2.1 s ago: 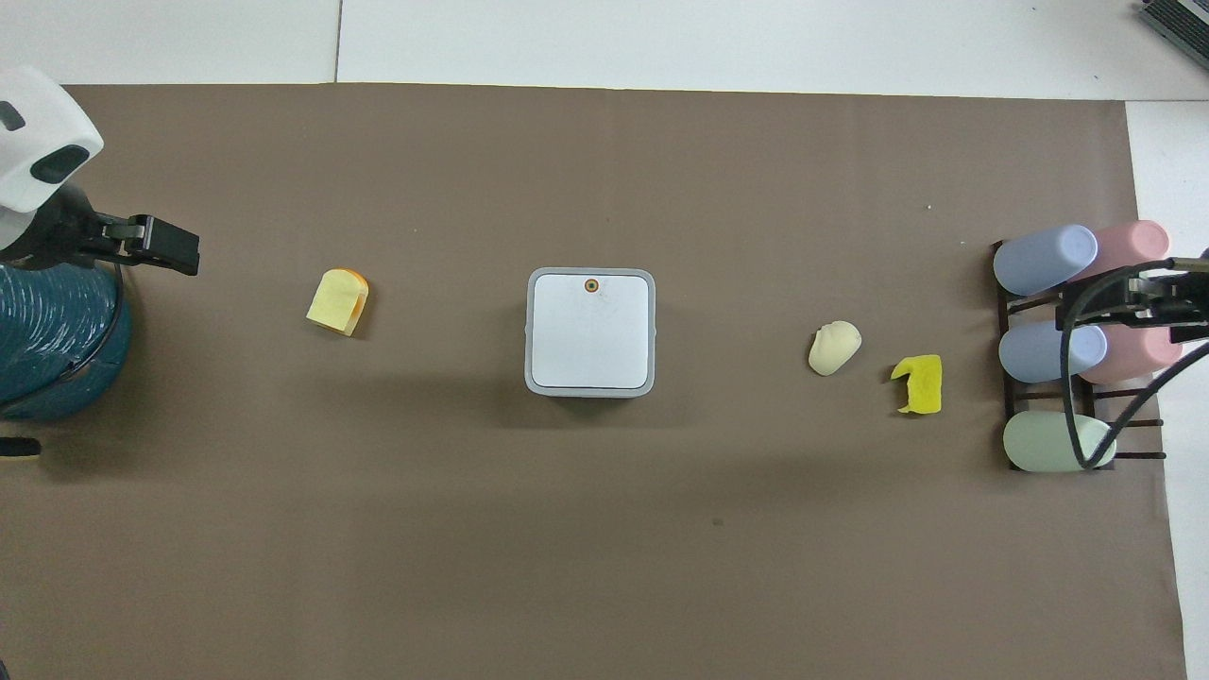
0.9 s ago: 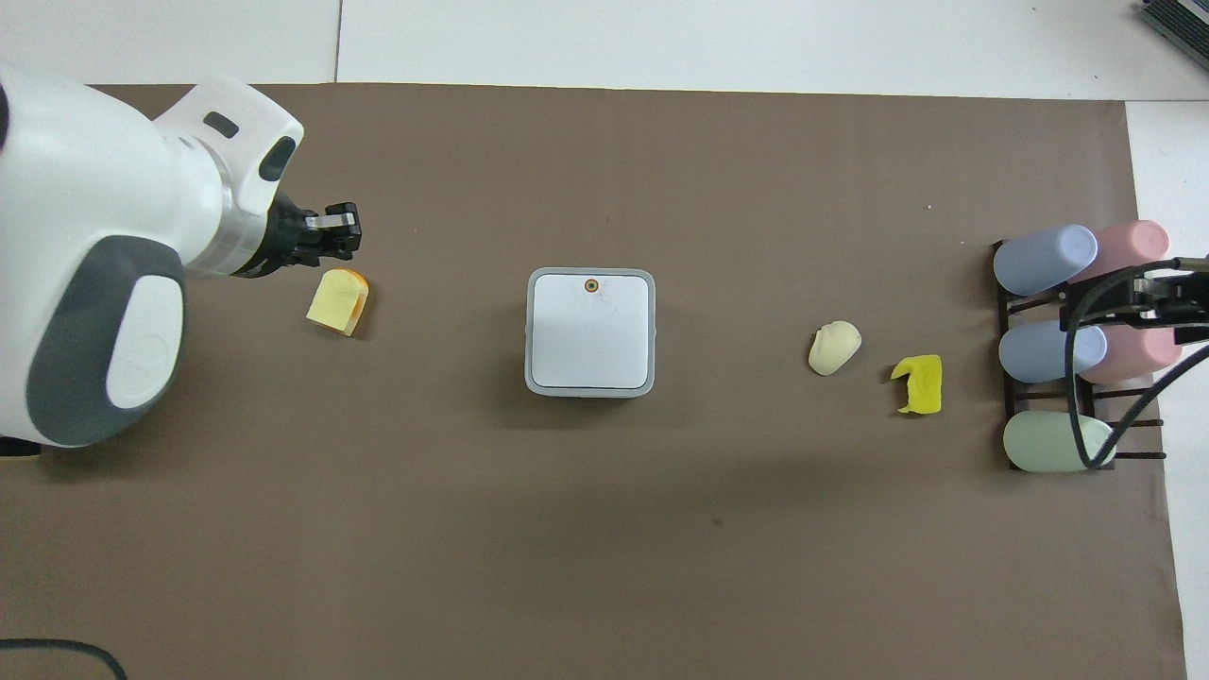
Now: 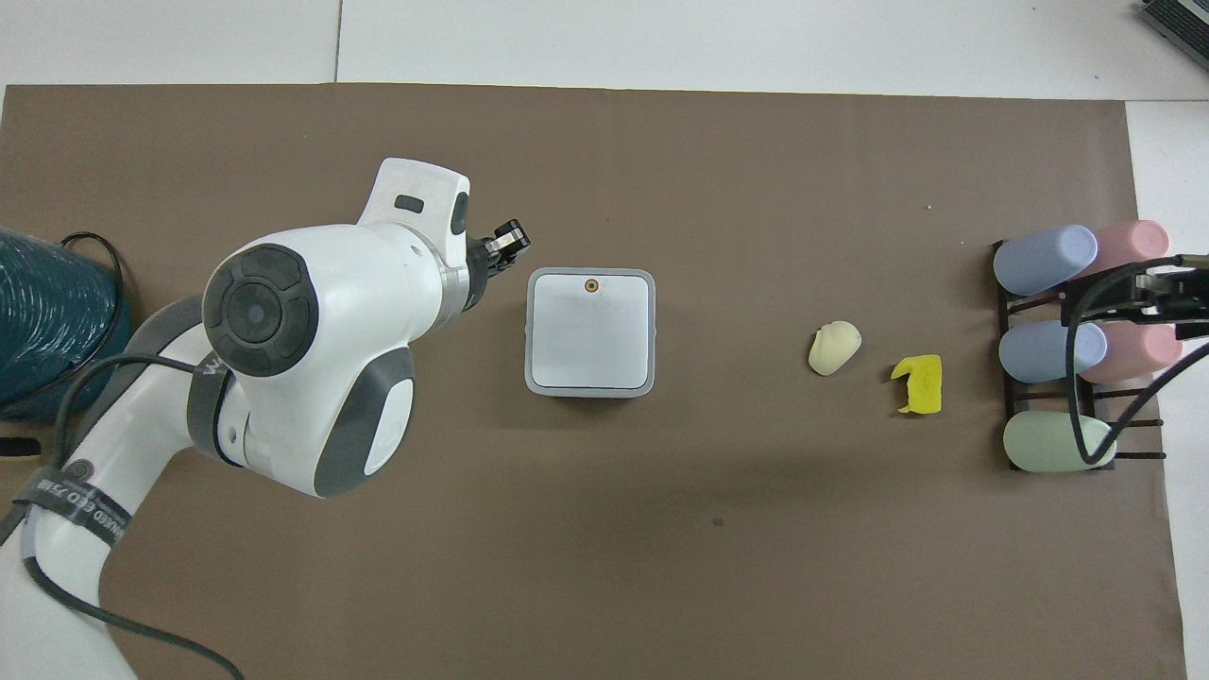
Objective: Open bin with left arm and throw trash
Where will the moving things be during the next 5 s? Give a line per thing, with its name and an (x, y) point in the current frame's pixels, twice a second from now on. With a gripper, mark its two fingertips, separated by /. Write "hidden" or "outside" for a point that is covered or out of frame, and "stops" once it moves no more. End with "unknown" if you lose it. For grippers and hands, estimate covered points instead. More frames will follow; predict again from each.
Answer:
white bin lid: (591, 332) (591, 332) (591, 332) (591, 332) (591, 332) (590, 367) stops
cream-colored scrap: (833, 348) (833, 348) (833, 348) (833, 348) (833, 348) (833, 348) (833, 348) (833, 348) (833, 348) (802, 323) (713, 311)
robot's left gripper: (508, 251)/(500, 256) (545, 264)/(544, 264) (586, 284)/(586, 284) (600, 294)/(599, 294) (562, 281)/(561, 281) (457, 250)/(454, 252) (378, 246)/(330, 265) (358, 251)/(290, 264) (370, 280)/(304, 281) (374, 301)/(310, 299) (357, 307)/(332, 306)
robot's right gripper: (1177, 325)/(1070, 313) (1171, 318)/(1065, 306) (1165, 313)/(1060, 301) (1163, 310)/(1058, 299) (1146, 298)/(1043, 288) (1057, 278)/(963, 274) (910, 283)/(834, 281) (869, 332)/(804, 329) (849, 344)/(814, 342) (824, 321)/(810, 318) (690, 290)/(679, 284)

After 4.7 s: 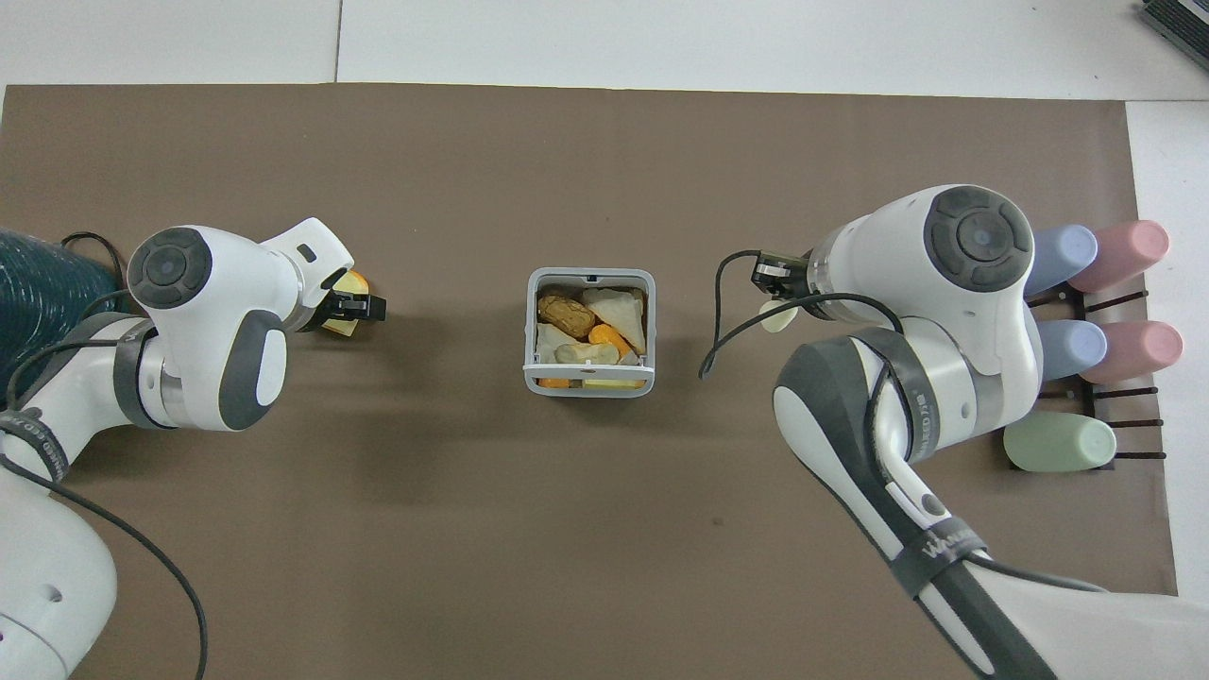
yellow-orange peel piece: (344, 302) (338, 287) (330, 271) (315, 255) (353, 255) (376, 250) (382, 247) (368, 251) (353, 252) stops
cream-colored scrap: (782, 308) (670, 313) (576, 318) (585, 323) stops
bright yellow scrap: hidden hidden (918, 383) (918, 383) hidden hidden (918, 383) (919, 384) (921, 385) (915, 375) (849, 336)
robot's left gripper: (374, 308)/(315, 306) (350, 304)/(342, 304) (332, 278)/(325, 278) (319, 265)/(312, 265) (350, 263)/(343, 263) (395, 261)/(387, 262) (386, 254)/(378, 255) (371, 258)/(362, 259) (359, 257)/(350, 258) stops
robot's right gripper: (789, 297)/(777, 293) (644, 295)/(634, 287) (589, 312)/(575, 302) (615, 325)/(560, 282) (745, 284)/(674, 251) (913, 293)/(838, 287) (958, 352)/(892, 360) (947, 370)/(894, 378) (921, 379)/(916, 379) (930, 368)/(928, 368) (860, 321)/(857, 321)

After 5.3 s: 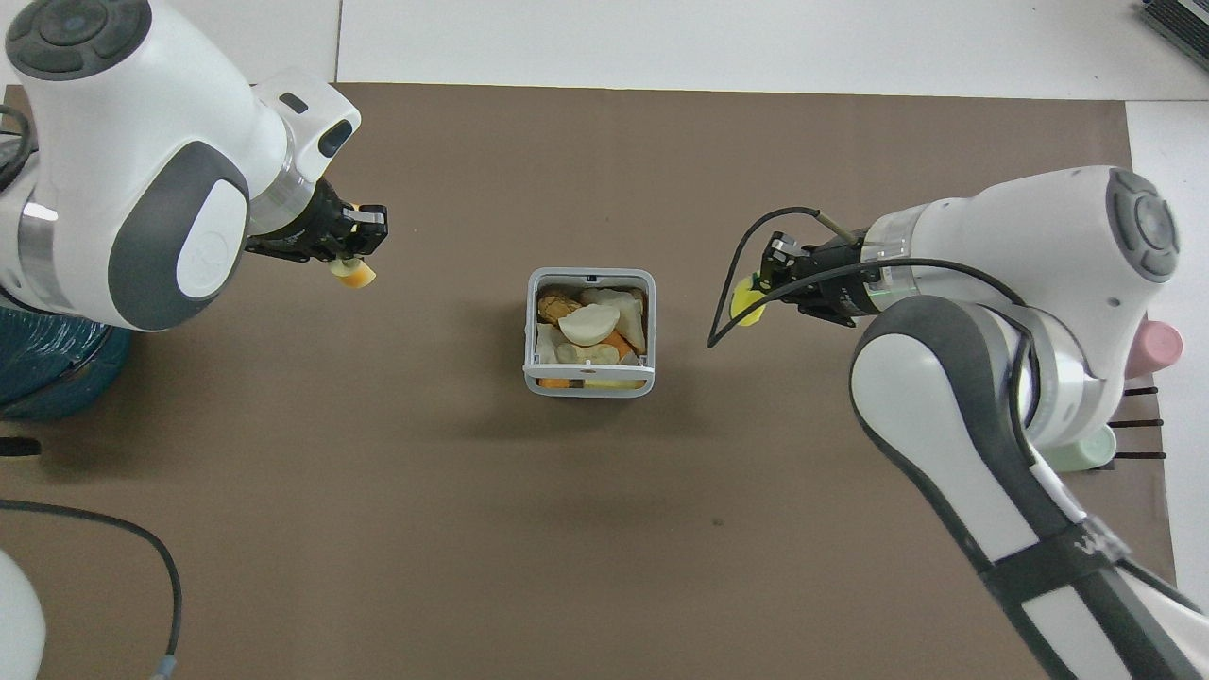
yellow-orange peel piece: (350, 251) (350, 251) (379, 244) (447, 229) (539, 267) (589, 316) (584, 322) (586, 325) (587, 324) (587, 318) (586, 314)
bright yellow scrap: (750, 300) (617, 307) (584, 317) stops
robot's left gripper: (356, 257)/(347, 258) (356, 257)/(348, 258) (364, 250)/(355, 251) (452, 237)/(444, 239) (538, 274)/(531, 276) (580, 312)/(557, 320) (605, 306)/(535, 328) (627, 309)/(555, 330) (632, 304)/(559, 325) (569, 271)/(494, 299) (396, 248)/(312, 268)
robot's right gripper: (758, 292)/(757, 290) (605, 312)/(601, 309) (619, 333)/(577, 294) (717, 290)/(651, 254) (928, 242)/(840, 222) (1064, 279)/(959, 259) (1191, 313)/(1082, 296) (1195, 319)/(1088, 305) (1179, 326)/(1074, 312) (1167, 338)/(1060, 327) (1153, 337)/(1046, 328)

